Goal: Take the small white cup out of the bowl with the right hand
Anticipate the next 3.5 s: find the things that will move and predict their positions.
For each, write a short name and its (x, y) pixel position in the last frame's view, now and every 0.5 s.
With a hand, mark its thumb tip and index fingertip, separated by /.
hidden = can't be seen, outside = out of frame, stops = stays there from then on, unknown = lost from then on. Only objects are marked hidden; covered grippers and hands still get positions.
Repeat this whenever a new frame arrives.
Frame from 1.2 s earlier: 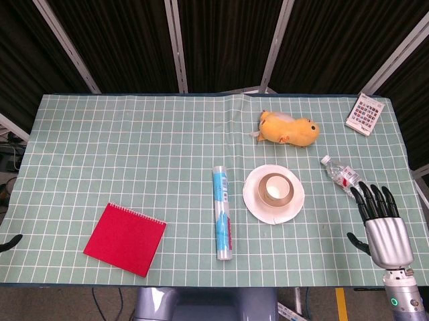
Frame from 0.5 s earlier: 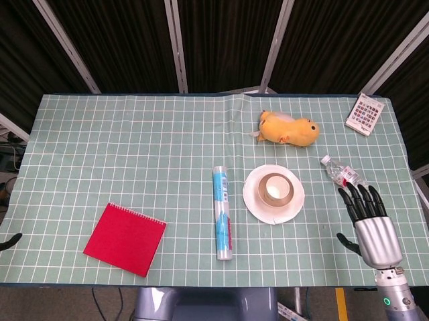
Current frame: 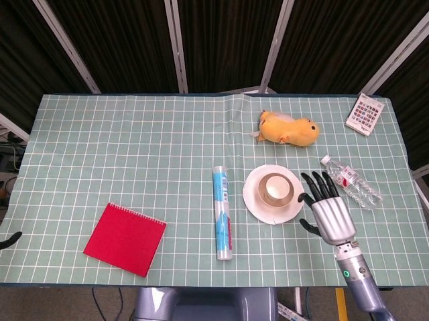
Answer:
small white cup: (277, 189) (277, 189) (277, 189) (276, 189) (277, 185) (321, 184) (331, 200) (330, 205)
right robot hand: (301, 220)/(299, 200) (283, 209)/(282, 193) (279, 203)/(278, 191) (277, 199)/(276, 194) (282, 197)/(281, 192) (324, 197)/(324, 192) (333, 211)/(334, 207) (333, 217)/(332, 211)

